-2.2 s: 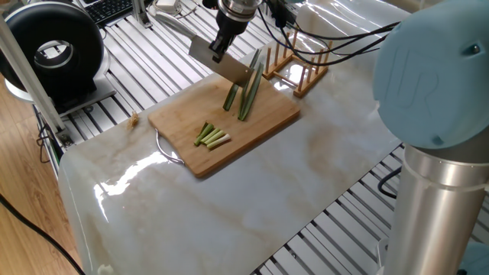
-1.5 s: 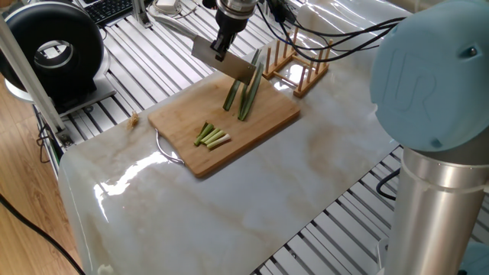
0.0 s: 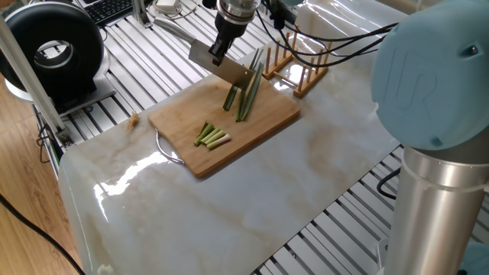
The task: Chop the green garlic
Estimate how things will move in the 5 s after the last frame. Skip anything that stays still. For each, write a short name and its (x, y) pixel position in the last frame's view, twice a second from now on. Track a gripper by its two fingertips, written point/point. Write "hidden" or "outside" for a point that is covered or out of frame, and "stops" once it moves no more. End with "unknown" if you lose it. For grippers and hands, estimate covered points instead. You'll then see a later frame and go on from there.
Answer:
steel cleaver: (209, 57) (211, 56) (210, 54) (205, 51) (197, 50) (190, 52) (189, 56) (192, 61) (195, 65) (194, 62) (191, 54)
gripper: (216, 63)/(216, 63) (218, 62)/(218, 62) (218, 61)/(218, 60) (214, 57)/(214, 56) (204, 56)/(204, 55) (196, 58)/(197, 58) (196, 62)/(196, 62) (200, 67)/(200, 66) (202, 71)/(202, 71) (200, 68)/(201, 68) (198, 60)/(198, 60)

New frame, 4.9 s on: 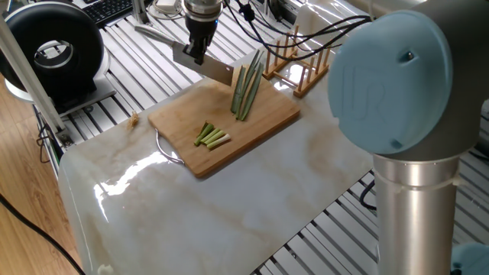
steel cleaver: (191, 57) (192, 47) (196, 40) (199, 39) (202, 42) (204, 45) (204, 48) (205, 50) stops
gripper: (198, 63)/(199, 62) (200, 52)/(200, 52) (205, 45)/(206, 45) (209, 42)/(209, 42) (211, 47)/(211, 46) (212, 50)/(212, 50) (212, 53)/(213, 53) stops

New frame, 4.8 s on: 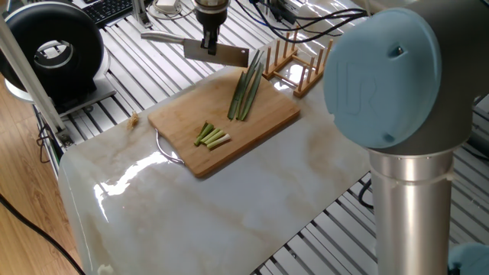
steel cleaver: (203, 49) (209, 56) (220, 67) (224, 73) (224, 76) (221, 76) (221, 77) (221, 79) stops
gripper: (212, 53)/(212, 53) (216, 59)/(217, 58) (227, 68)/(227, 68) (234, 78)/(234, 78) (233, 80)/(233, 79) (230, 80)/(230, 79) (229, 81)/(229, 80) (230, 82)/(230, 82) stops

